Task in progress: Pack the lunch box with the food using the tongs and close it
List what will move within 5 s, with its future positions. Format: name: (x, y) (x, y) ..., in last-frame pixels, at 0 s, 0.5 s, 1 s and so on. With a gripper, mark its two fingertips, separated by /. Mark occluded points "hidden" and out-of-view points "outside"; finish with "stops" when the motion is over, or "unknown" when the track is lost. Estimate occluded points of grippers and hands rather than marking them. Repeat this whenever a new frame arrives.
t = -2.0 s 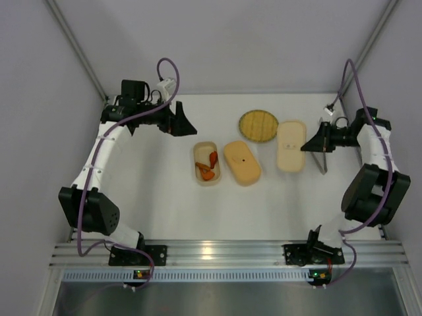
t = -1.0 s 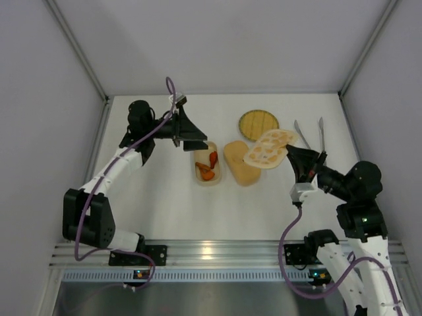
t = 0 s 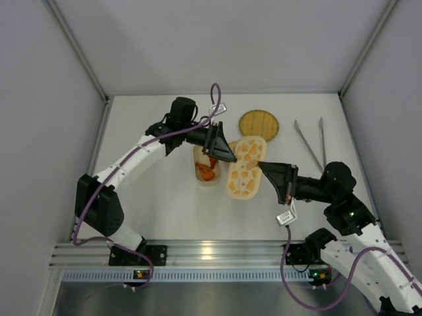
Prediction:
cream lid with orange pattern: (247, 167) (244, 165) (237, 162) (216, 151) (212, 157) (207, 159) stops
robot's left gripper: (234, 160)/(237, 159) (234, 163)/(235, 163) (227, 161)/(227, 160) (202, 148)/(202, 148) (199, 158)/(200, 157) (196, 159)/(197, 158) stops
robot's right gripper: (258, 164)/(258, 164) (256, 163)/(256, 163) (255, 161)/(254, 157) (262, 156)/(261, 138) (273, 146)/(286, 122) (273, 151)/(288, 128) (272, 153)/(287, 130) (271, 154)/(286, 131) (243, 138)/(258, 121) (213, 145)/(230, 140) (204, 149)/(221, 148)

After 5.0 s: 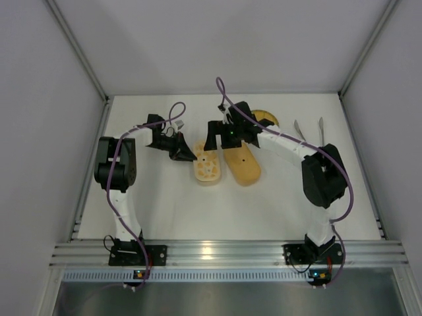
robot's left gripper: (196, 160)/(196, 159) (196, 160)/(196, 159) (196, 160)/(196, 159) (196, 160)/(196, 159) (196, 160)/(196, 159) (196, 160)/(196, 159) (195, 161)/(197, 159) (191, 161)/(196, 158) (185, 160)/(191, 157) (180, 162)/(186, 159) (177, 162)/(184, 160)
robot's right gripper: (204, 149)/(221, 148) (198, 155)/(214, 152) (205, 153)/(218, 149) (204, 158)/(218, 153) (204, 157)/(218, 152) (204, 159)/(217, 153) (204, 159)/(217, 153) (201, 160)/(215, 154) stops

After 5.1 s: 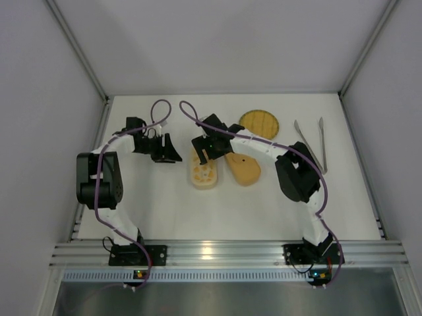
plain orange lunch box: (242, 163) (242, 163) (242, 163) (242, 163) (242, 163) (240, 163) (230, 167) stops
robot's left gripper: (176, 161)/(182, 159) (174, 150)/(181, 155) (201, 151)/(203, 169) (205, 155)/(206, 173) (206, 156)/(206, 174) (206, 156)/(207, 174) (206, 156)/(207, 175) (209, 156)/(209, 175) (229, 158)/(228, 177) (235, 160)/(234, 179) (237, 161)/(236, 181)
robot's right gripper: (202, 162)/(218, 154) (209, 137)/(228, 130) (250, 125)/(268, 124) (258, 133)/(276, 133) (261, 147)/(278, 148) (254, 161)/(270, 160) (243, 165)/(258, 162) (250, 160)/(267, 158) (268, 144)/(285, 145) (274, 143)/(291, 145) (275, 144)/(292, 146)

